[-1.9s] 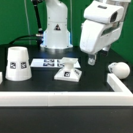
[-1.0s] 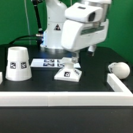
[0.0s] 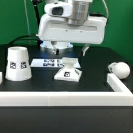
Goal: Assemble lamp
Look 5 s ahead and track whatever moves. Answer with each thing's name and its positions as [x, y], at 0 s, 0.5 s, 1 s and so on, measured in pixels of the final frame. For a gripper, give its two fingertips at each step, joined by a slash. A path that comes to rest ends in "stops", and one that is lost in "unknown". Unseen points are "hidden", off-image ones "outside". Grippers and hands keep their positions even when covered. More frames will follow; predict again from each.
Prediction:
white lamp base: [68, 71] [68, 71] [68, 71] [68, 71] [68, 71] [69, 71] [69, 71] [77, 74] [90, 80] [100, 84] [103, 86]
gripper: [59, 55]/[80, 56] [59, 55]/[81, 57] [57, 57]/[78, 58] [58, 57]/[78, 59] [59, 61]/[79, 62] [60, 63]/[77, 65] [62, 64]/[77, 64] [67, 66]/[83, 66] [81, 73]/[98, 73] [94, 78]/[112, 77] [95, 79]/[113, 78]

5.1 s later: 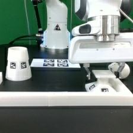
gripper: [94, 79]/[114, 78] [90, 75]/[114, 74] [84, 57]/[106, 57] [98, 56]/[118, 55] [106, 59]/[124, 57] [106, 62]/[123, 60] [119, 61]/outside [116, 60]/[132, 58] [112, 60]/[128, 58] [110, 61]/[126, 60] [109, 65]/[126, 65]

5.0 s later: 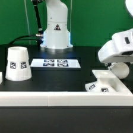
white lamp bulb: [119, 70] [116, 70] [118, 70] [115, 67] [107, 54] [104, 51] [101, 43] [99, 43] [95, 45] [97, 45] [106, 45]
gripper: [109, 65]/[126, 65] [108, 70]/[125, 69] [107, 72]/[124, 72] [108, 72]/[122, 71] [96, 55]/[112, 54] [94, 55]/[110, 53] [91, 46]/[107, 43] [90, 47]/[107, 45] [84, 44]/[100, 46] [88, 43]/[103, 45] [98, 42]/[113, 45]

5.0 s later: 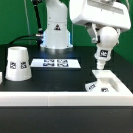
white lamp base: [103, 86] [103, 86] [101, 85] [99, 84] [99, 84] [98, 85] [98, 85] [98, 85] stops
white lamp bulb: [106, 45] [107, 47] [105, 52] [104, 56] [102, 57] [101, 57] [100, 57] [100, 56] [101, 56] stops
gripper: [98, 42]/[113, 45] [99, 45]/[114, 47] [102, 50]/[116, 52] [99, 53]/[113, 54] [95, 53]/[109, 56] [93, 54]/[110, 57] [93, 47]/[110, 51] [92, 45]/[109, 48] [95, 52]/[112, 51] [94, 54]/[111, 52] [93, 54]/[108, 53]

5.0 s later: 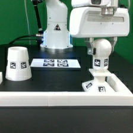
white lamp bulb: [101, 56] [101, 56] [101, 56] [103, 55] [104, 55] [104, 57] [104, 58] stops
gripper: [93, 54]/[108, 53] [92, 53]/[110, 52] [91, 53]/[111, 53] [92, 52]/[111, 53] [98, 51]/[111, 54] [101, 52]/[109, 56] [100, 52]/[113, 56] [96, 53]/[116, 55] [94, 53]/[119, 54] [93, 54]/[118, 53] [97, 55]/[114, 53]

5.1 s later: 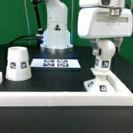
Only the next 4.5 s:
gripper: [98, 55]/[114, 53] [100, 55]/[109, 53] [108, 55]/[105, 53] [109, 56]/[101, 53] [107, 56]/[100, 53] [103, 55]/[104, 54] [100, 54]/[112, 54] [96, 52]/[114, 54] [92, 52]/[112, 55] [92, 52]/[111, 56]

